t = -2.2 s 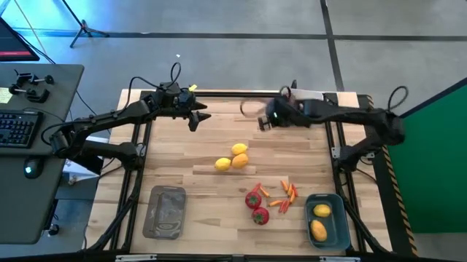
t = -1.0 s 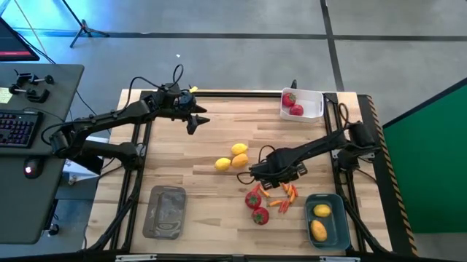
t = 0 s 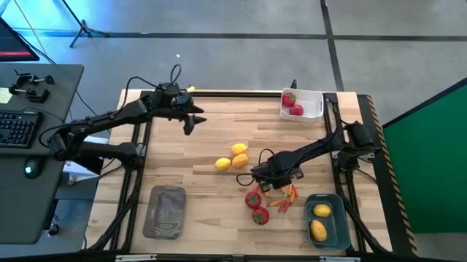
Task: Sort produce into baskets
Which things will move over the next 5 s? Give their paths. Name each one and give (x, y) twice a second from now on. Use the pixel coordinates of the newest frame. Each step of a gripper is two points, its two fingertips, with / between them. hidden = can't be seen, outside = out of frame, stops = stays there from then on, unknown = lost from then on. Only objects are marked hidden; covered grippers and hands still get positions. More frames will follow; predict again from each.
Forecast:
orange chili pepper: (283, 188) (251, 161) (219, 135) (218, 130) (218, 130) (218, 130) (216, 130) (209, 134) (190, 153) hidden hidden
robot's left gripper: (204, 112)/(206, 119) (199, 116)/(199, 119) (202, 136)/(201, 138) (218, 135)/(217, 141) (224, 130)/(222, 135) (231, 136)/(230, 139) (229, 137)/(229, 137) (219, 141)/(219, 142) (198, 161)/(198, 161) (168, 186)/(168, 186) (164, 199)/(164, 199)
robot's right gripper: (279, 186)/(279, 186) (248, 170)/(249, 170) (220, 131)/(220, 131) (219, 127)/(219, 127) (219, 130)/(219, 130) (219, 129)/(219, 129) (219, 128)/(220, 126) (225, 134)/(228, 127) (239, 143)/(242, 136) (241, 146)/(244, 139) (241, 146)/(245, 139)

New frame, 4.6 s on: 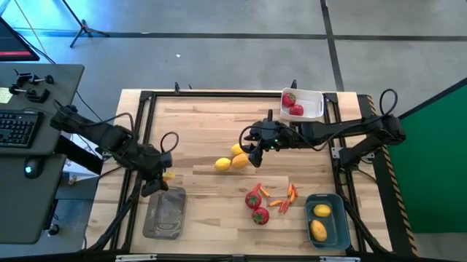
robot's left gripper: (167, 189)/(167, 189) (165, 202)/(165, 202) (163, 216)/(163, 216) (161, 219)/(159, 223) (167, 211)/(165, 215) (190, 182)/(190, 183) (211, 160)/(211, 160) (216, 154)/(216, 154) stops
robot's right gripper: (241, 146)/(244, 139) (241, 146)/(245, 139) (242, 146)/(246, 140) (242, 148)/(246, 141) (242, 148)/(245, 142) (243, 147)/(244, 143) (245, 152)/(246, 151) (258, 187)/(262, 181) (253, 213)/(261, 205) (249, 207)/(259, 198) (247, 204)/(256, 195)

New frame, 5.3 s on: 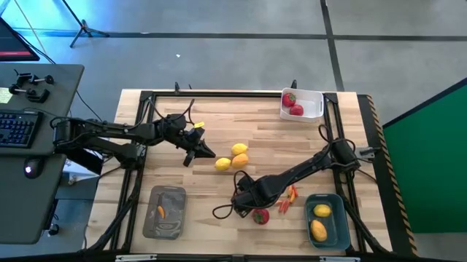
red tomato: hidden hidden hidden (234, 188) (232, 189) (232, 190) (231, 191) (236, 185) (261, 147) (286, 109) (302, 98)
robot's left gripper: (215, 157)/(215, 157) (215, 157)/(215, 157) (214, 158)/(214, 158) (214, 158)/(214, 158) (214, 158)/(214, 158) (214, 158)/(214, 158) (213, 159)/(213, 159) (213, 159)/(213, 159) (215, 153)/(215, 153) (215, 150)/(215, 150) (216, 142)/(216, 142)
robot's right gripper: (245, 202)/(255, 193) (237, 197)/(246, 189) (233, 196)/(242, 187) (234, 198)/(240, 187) (232, 198)/(239, 188) (229, 195)/(233, 179) (229, 199)/(230, 183) (227, 200)/(230, 186) (243, 157)/(249, 147) (280, 101)/(288, 93) (299, 100)/(308, 95)

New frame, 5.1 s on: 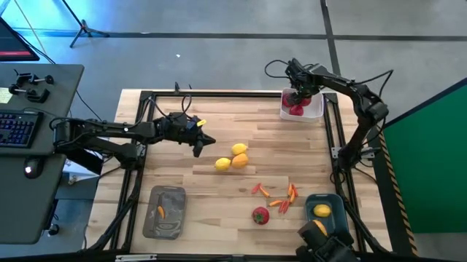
red tomato: (304, 99) (307, 101) (311, 103) stops
red chili pepper: (256, 188) (256, 188) (256, 188) (256, 188) (256, 188) (256, 188) (256, 188) (254, 188) (243, 186) (230, 179) (220, 174)
robot's left gripper: (216, 141)/(216, 141) (216, 141)/(216, 141) (216, 141)/(216, 141) (214, 143)/(214, 143) (212, 153)/(212, 153) (210, 153)/(210, 153) (211, 150)/(211, 150) (210, 150)/(210, 150) (209, 159)/(209, 159) (207, 171)/(206, 175) (208, 175)/(207, 180)
robot's right gripper: (299, 101)/(308, 96) (300, 103)/(312, 97) (299, 100)/(311, 94) (286, 99)/(287, 99) (267, 154)/(267, 154) (275, 185)/(281, 177) (258, 185)/(255, 177) (257, 189)/(253, 182) (236, 185)/(236, 185) (224, 174)/(224, 174) (221, 177)/(221, 176)

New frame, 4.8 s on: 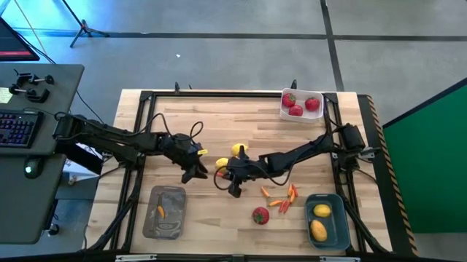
red chili pepper: (222, 174) (218, 174) (217, 175) (216, 176) (213, 177) (212, 178) (211, 178) (203, 186) (183, 197) (170, 200) (172, 207)
robot's left gripper: (207, 174)/(207, 178) (211, 174)/(210, 179) (212, 172)/(212, 177) (212, 173)/(211, 178) (210, 177)/(210, 182) (210, 177)/(209, 182) (209, 178)/(209, 180) (205, 185)/(205, 185) (179, 198)/(179, 198) (162, 200)/(162, 200) (169, 208)/(169, 208)
robot's right gripper: (223, 176)/(223, 176) (219, 177)/(219, 177) (219, 177)/(219, 177) (217, 177)/(217, 177) (217, 177)/(217, 177) (215, 177)/(215, 176) (213, 177)/(213, 177) (212, 180)/(214, 175) (230, 179)/(233, 171) (245, 188)/(250, 181) (258, 189)/(265, 183)

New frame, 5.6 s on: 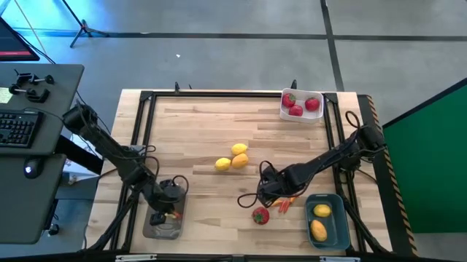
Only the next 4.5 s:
orange chili pepper: hidden hidden hidden hidden (254, 200) (254, 200) hidden hidden (232, 182) (212, 165)
robot's left gripper: (174, 211)/(173, 215) (175, 202)/(173, 210) (177, 190)/(176, 194) (191, 165)/(191, 166) (198, 161)/(197, 165) (201, 163)/(201, 168) (201, 163)/(200, 169) (200, 164)/(200, 169) (202, 157)/(202, 163) (211, 158)/(209, 166)
robot's right gripper: (268, 193)/(275, 187) (267, 195)/(275, 188) (268, 198)/(272, 194) (243, 194)/(243, 194) (225, 176)/(225, 176) (257, 196)/(257, 189) (256, 201)/(254, 194) (254, 202)/(254, 201) (228, 180)/(228, 179) (213, 167)/(213, 167)

